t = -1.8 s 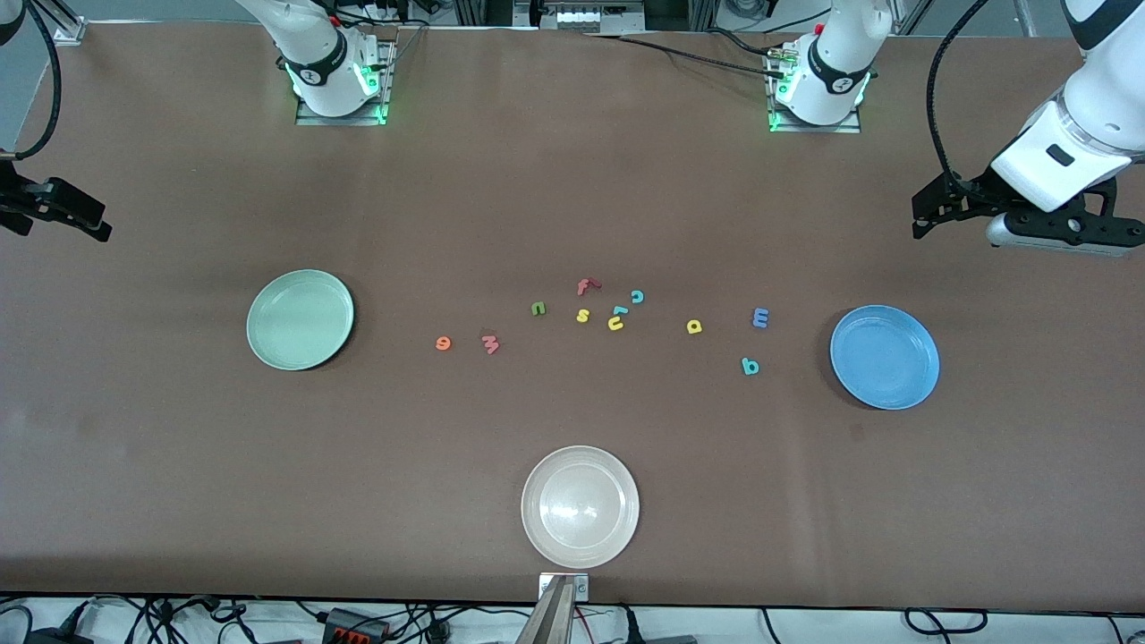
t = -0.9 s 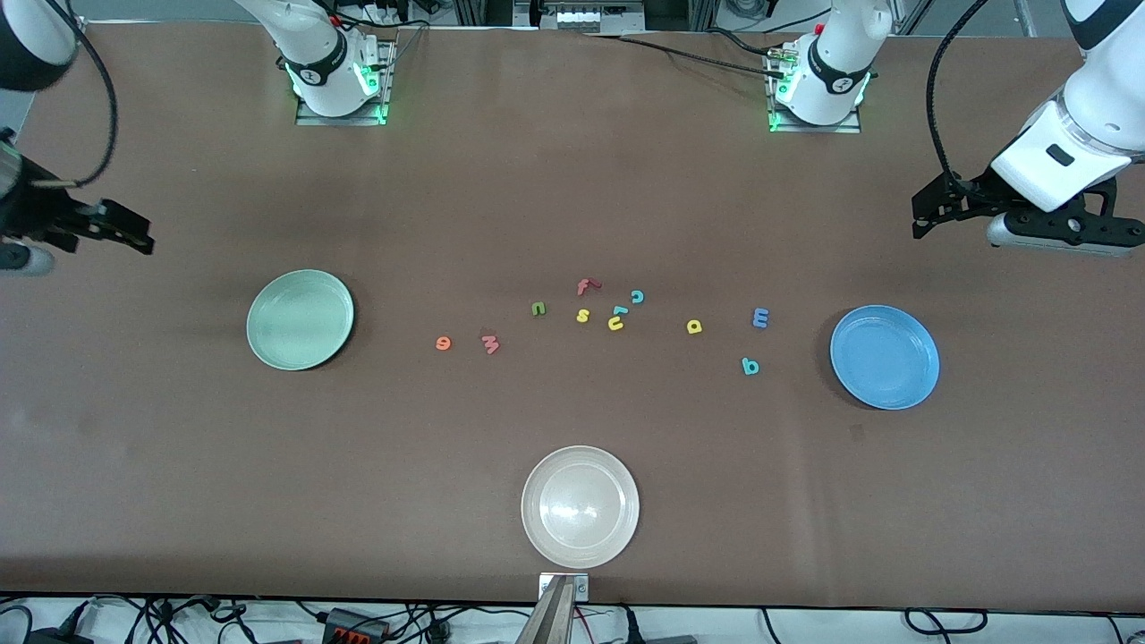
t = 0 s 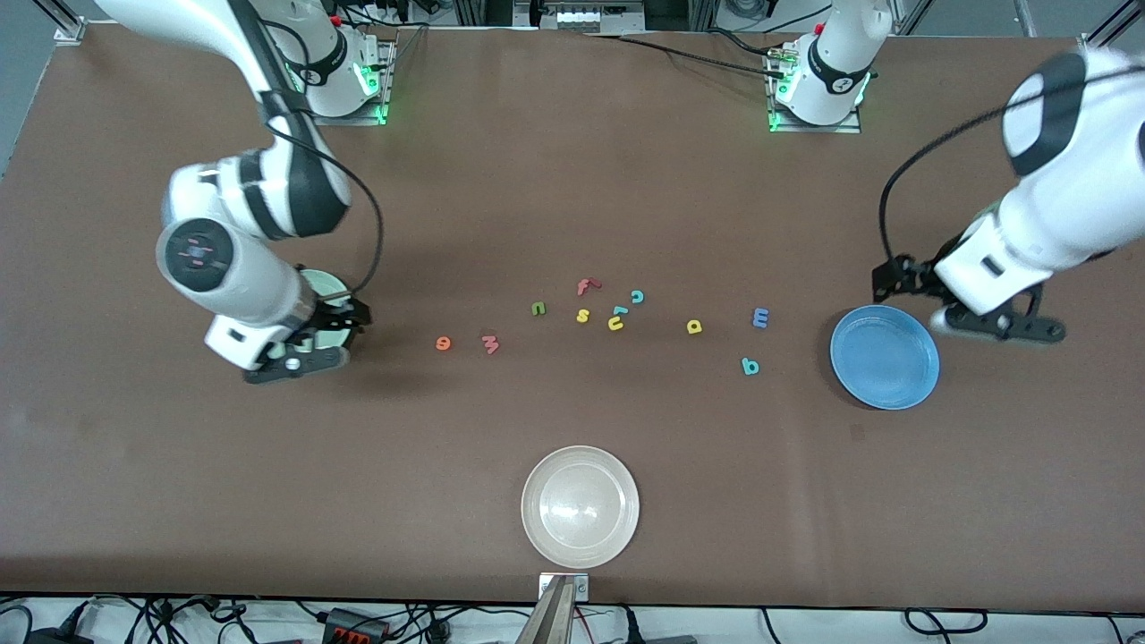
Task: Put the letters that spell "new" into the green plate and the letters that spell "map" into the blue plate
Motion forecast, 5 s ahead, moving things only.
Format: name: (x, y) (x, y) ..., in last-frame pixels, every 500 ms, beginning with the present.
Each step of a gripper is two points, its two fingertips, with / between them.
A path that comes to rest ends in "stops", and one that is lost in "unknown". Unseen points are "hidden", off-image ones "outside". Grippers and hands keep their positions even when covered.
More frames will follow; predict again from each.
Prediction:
teal letter p: (750, 367) (750, 367) hidden hidden hidden hidden hidden hidden hidden hidden (873, 351)
robot's left gripper: (875, 298)/(939, 307) (766, 359)/(818, 357) (738, 365)/(787, 364) (734, 373)/(781, 372) (736, 371)/(772, 370) (742, 369)/(756, 368) (769, 370)/(784, 371) (898, 354)/(913, 356) (874, 344)/(895, 348) (828, 336)/(877, 343) (751, 309)/(798, 310)
robot's right gripper: (303, 338)/(357, 327) (375, 351)/(423, 339) (410, 353)/(456, 344) (415, 354)/(457, 349) (420, 351)/(458, 347) (430, 347)/(459, 344) (438, 350)/(452, 348) (347, 355)/(362, 353) (320, 318)/(334, 317) (310, 312)/(326, 311) (281, 325)/(327, 327)

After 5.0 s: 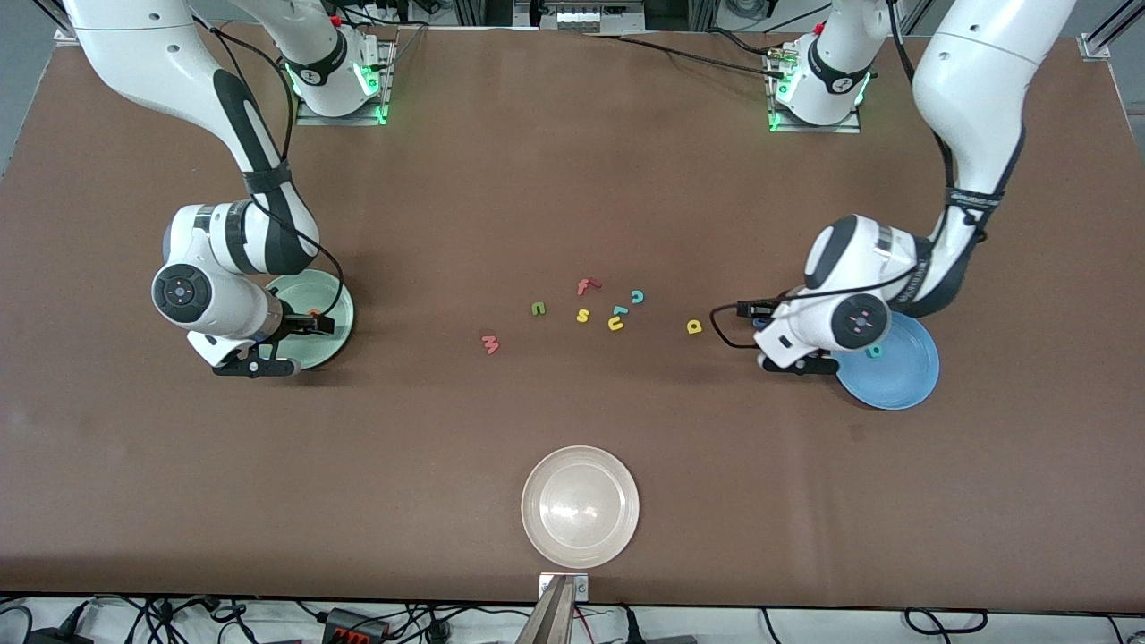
robot's left gripper: (747, 308)/(794, 310) (746, 305)/(780, 313) (745, 308)/(771, 314) (750, 311)/(762, 314) (797, 312)/(811, 314) (868, 337)/(883, 339) (837, 340)/(881, 350) (745, 326)/(794, 340) (679, 329)/(724, 329) (681, 327)/(710, 326) (687, 326)/(700, 325)
robot's right gripper: (283, 326)/(329, 328) (312, 351)/(357, 356) (305, 381)/(353, 385) (324, 378)/(372, 380) (420, 345)/(467, 338) (466, 339)/(508, 332) (476, 346)/(508, 339) (480, 347)/(508, 341) (481, 348)/(494, 346) (334, 351)/(348, 351) (283, 308)/(297, 308)

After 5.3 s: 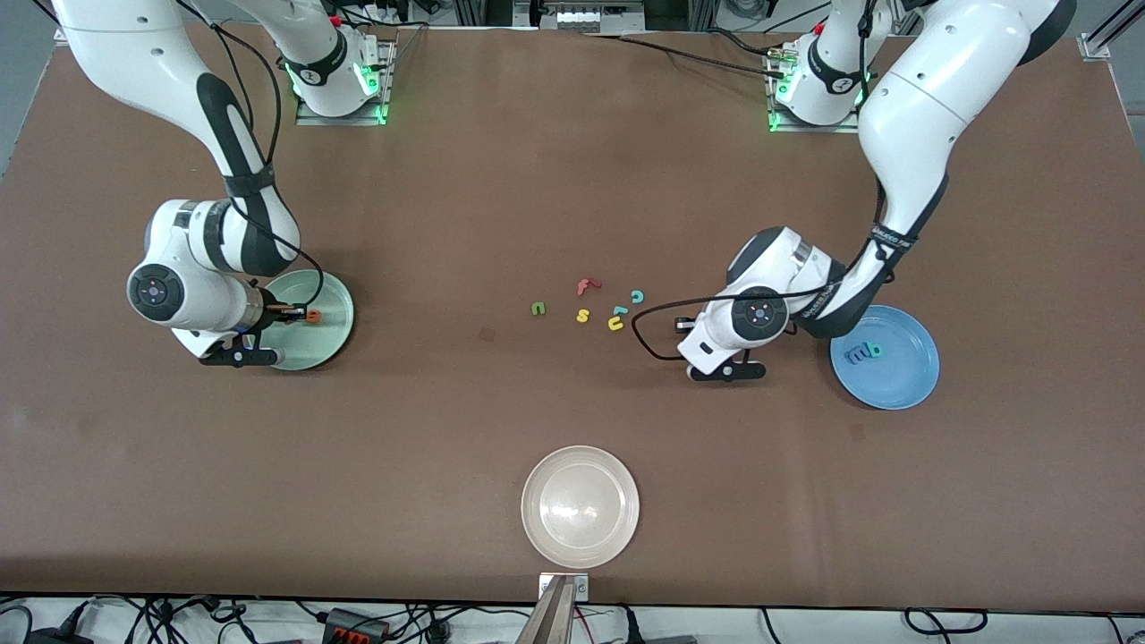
robot's left gripper: (695, 326)/(708, 326) (818, 347)/(834, 348) (878, 356)/(893, 359) (869, 363)/(915, 373) (876, 352)/(938, 366) (920, 302)/(990, 310) (923, 302)/(991, 302) (935, 268)/(1006, 267) (924, 262)/(995, 263) (923, 258)/(994, 258) (916, 256)/(987, 257)
robot's right gripper: (290, 312)/(303, 312) (286, 320)/(307, 320) (347, 333)/(394, 329) (464, 322)/(496, 317) (515, 313)/(542, 310) (528, 309)/(553, 307) (532, 311)/(555, 309) (533, 310)/(552, 309) (530, 318)/(543, 318) (356, 337)/(371, 337) (312, 314)/(326, 314)

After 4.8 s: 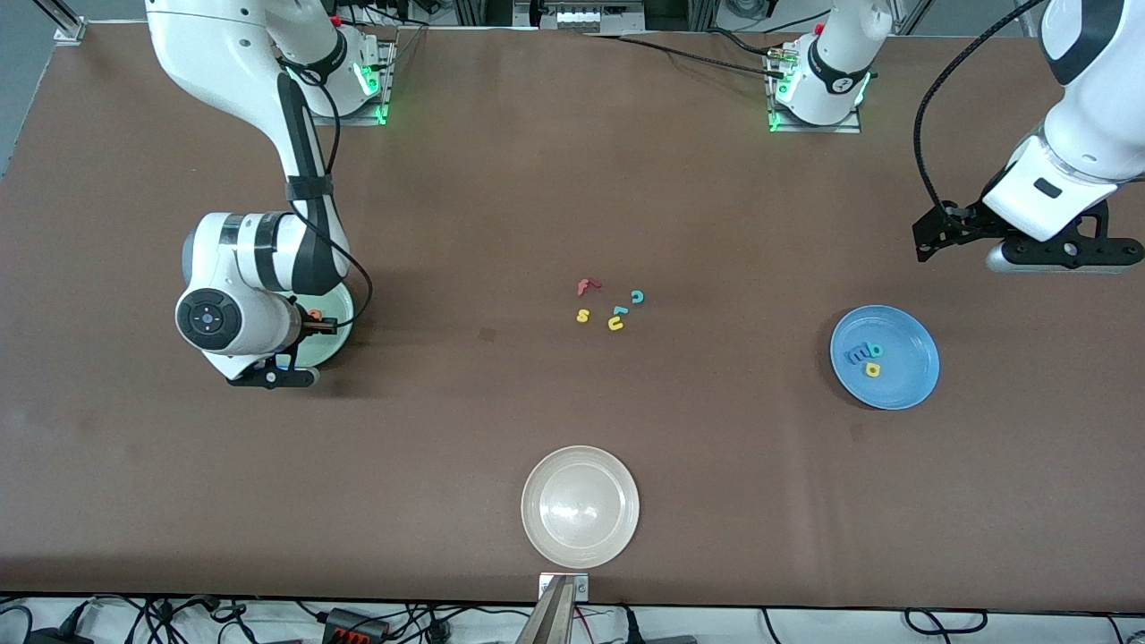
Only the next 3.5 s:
robot's right gripper: (310, 324)/(324, 324) (319, 313)/(332, 314) (319, 313)/(347, 314) (251, 316)/(304, 321) (232, 331)/(288, 341) (80, 301)/(143, 315) (7, 270)/(79, 282) (24, 253)/(94, 263)

